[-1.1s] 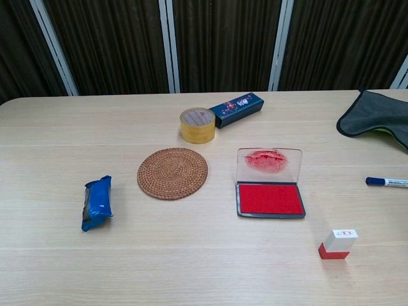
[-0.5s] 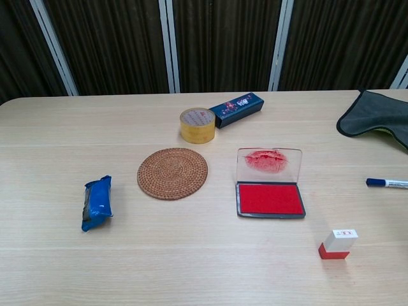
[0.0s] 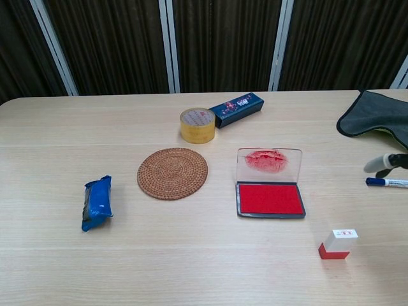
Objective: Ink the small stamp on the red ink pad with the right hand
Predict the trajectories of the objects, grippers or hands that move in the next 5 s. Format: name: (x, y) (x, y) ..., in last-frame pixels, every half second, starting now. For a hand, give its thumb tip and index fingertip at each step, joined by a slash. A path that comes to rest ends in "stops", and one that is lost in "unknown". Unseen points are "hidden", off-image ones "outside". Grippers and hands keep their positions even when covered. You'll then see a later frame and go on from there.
small white and red stamp: (337, 245) (337, 245) (337, 245) (337, 245) (334, 244) (314, 206) (290, 173) (283, 181) (278, 190) (276, 193) (276, 194)
right robot hand: (407, 210)/(365, 170) (365, 238)/(342, 210) (349, 247)/(327, 222) (347, 248)/(331, 230) (341, 243)/(333, 230) (320, 203)/(315, 192) (297, 170)/(293, 160) (289, 178)/(285, 169) (283, 187)/(280, 177) (281, 190)/(277, 181) (279, 192)/(276, 183)

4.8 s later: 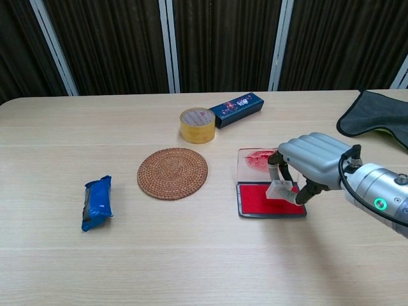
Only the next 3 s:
small white and red stamp: (276, 194) (276, 195) (273, 182) (304, 197) (321, 231) (323, 238) (323, 238)
right robot hand: (279, 191)/(276, 182) (278, 194)/(275, 184) (275, 180)/(272, 170) (308, 195)/(303, 185) (328, 229)/(320, 219) (332, 238)/(320, 225) (335, 242)/(317, 222)

